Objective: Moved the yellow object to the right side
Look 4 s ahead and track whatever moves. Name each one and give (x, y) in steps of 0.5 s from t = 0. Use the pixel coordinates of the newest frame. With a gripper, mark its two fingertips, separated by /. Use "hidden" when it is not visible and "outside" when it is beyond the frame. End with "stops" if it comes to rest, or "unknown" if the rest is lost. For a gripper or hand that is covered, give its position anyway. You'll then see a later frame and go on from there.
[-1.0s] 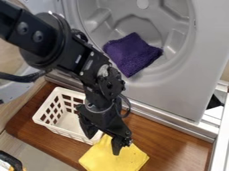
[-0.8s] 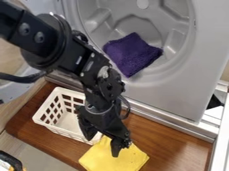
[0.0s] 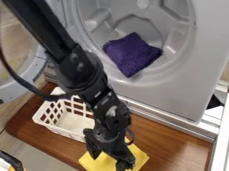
yellow cloth: (114, 158) (114, 158) (116, 158) (131, 157) (150, 152) (160, 148) (160, 147) (159, 147) (159, 147)
black robot gripper: (94, 158)/(120, 170) (94, 165)/(119, 170) (97, 166)/(121, 170) (113, 162)/(136, 170) (131, 153)/(152, 168) (142, 147)/(161, 165) (142, 140)/(161, 159) (142, 133)/(160, 152) (142, 128)/(159, 147)

